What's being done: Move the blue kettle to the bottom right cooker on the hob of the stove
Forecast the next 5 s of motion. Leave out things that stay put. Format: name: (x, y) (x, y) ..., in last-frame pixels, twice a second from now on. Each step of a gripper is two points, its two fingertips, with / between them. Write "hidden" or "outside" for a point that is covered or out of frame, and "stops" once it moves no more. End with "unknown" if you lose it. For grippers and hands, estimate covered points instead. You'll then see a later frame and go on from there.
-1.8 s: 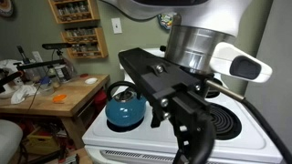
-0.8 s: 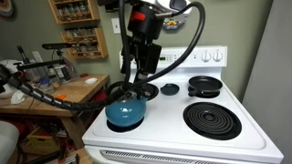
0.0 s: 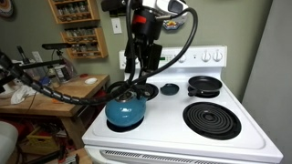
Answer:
blue kettle: (126, 107) (126, 107) (126, 107) (126, 107) (126, 107) (126, 107) (127, 107) (128, 107) (132, 111) (140, 112) (147, 113)
gripper: (141, 85)/(129, 74) (140, 79)/(131, 73) (138, 77)/(130, 70) (129, 78)/(124, 69) (125, 88)/(120, 79) (124, 93)/(120, 85) (123, 92)/(122, 89) (124, 92)/(124, 91) (129, 95)/(129, 94) (139, 95)/(138, 94) (147, 96)/(146, 96)

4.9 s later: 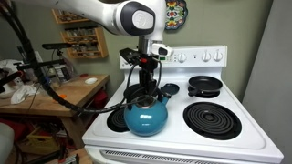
blue kettle: (146, 113) (154, 112) (161, 115) (172, 119) (188, 123) (201, 121) (209, 116) (213, 112) (213, 109) stops
gripper: (146, 96)/(145, 96) (152, 95)/(152, 94) (154, 95)/(153, 94) (175, 102)/(174, 101) (189, 105)/(188, 104) (201, 102)/(200, 101) (211, 99)/(210, 98) (215, 95)/(214, 94) (216, 92)/(215, 91) (221, 91)/(216, 86) (225, 87)/(213, 76)

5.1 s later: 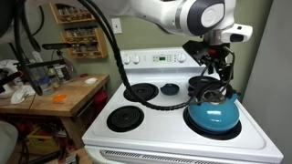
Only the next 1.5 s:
gripper: (223, 86)/(212, 75) (199, 70)/(193, 61) (192, 65)/(189, 59) (194, 63)/(191, 58)

